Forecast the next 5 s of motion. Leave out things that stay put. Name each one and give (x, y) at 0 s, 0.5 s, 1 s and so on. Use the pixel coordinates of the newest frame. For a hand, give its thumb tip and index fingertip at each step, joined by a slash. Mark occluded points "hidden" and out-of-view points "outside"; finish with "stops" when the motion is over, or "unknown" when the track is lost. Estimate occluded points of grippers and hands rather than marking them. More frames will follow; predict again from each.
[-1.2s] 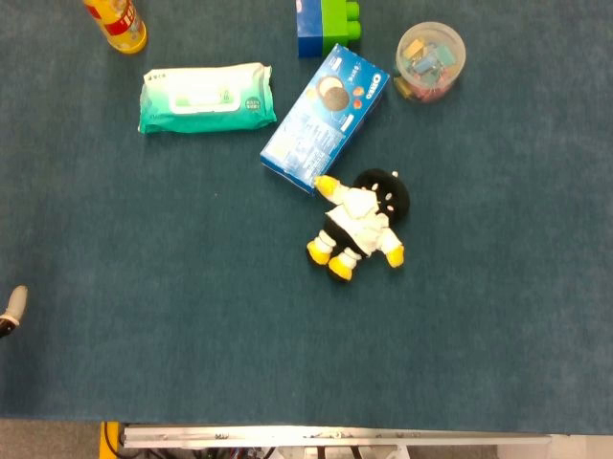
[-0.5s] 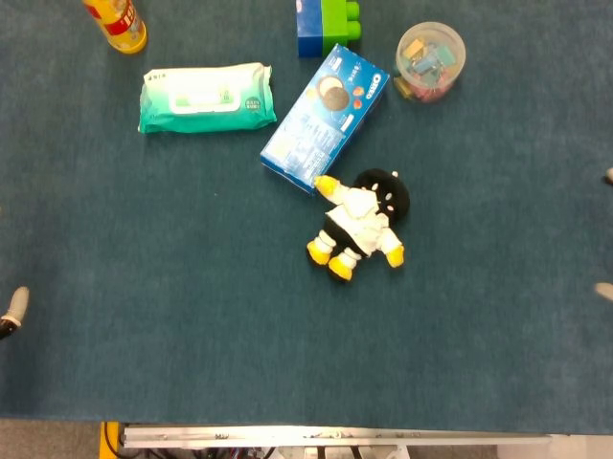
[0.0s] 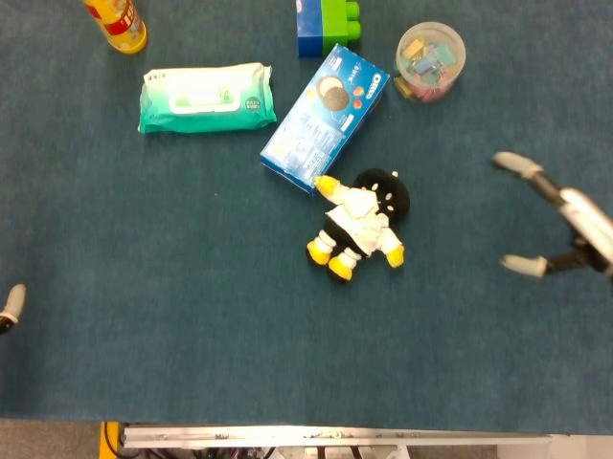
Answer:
black and white plush doll: (361, 222) (361, 222) (361, 222) (359, 227) (356, 233) (355, 234) (352, 241) stops
left robot hand: (20, 286)/(0, 208) (17, 283)/(0, 205) (11, 282)/(0, 205) (9, 283)/(0, 205) (8, 284)/(0, 207) (6, 284)/(0, 207) (5, 285)/(0, 208) (4, 287)/(0, 209) (4, 287)/(0, 210) (13, 285)/(0, 207) (22, 283)/(0, 206)
right robot hand: (504, 260)/(496, 158) (437, 224)/(417, 146) (394, 213)/(376, 145) (384, 225)/(363, 157) (384, 240)/(359, 171) (372, 239)/(348, 170) (378, 253)/(352, 182) (379, 254)/(354, 182) (397, 261)/(369, 183) (479, 255)/(454, 160) (552, 242)/(534, 137)

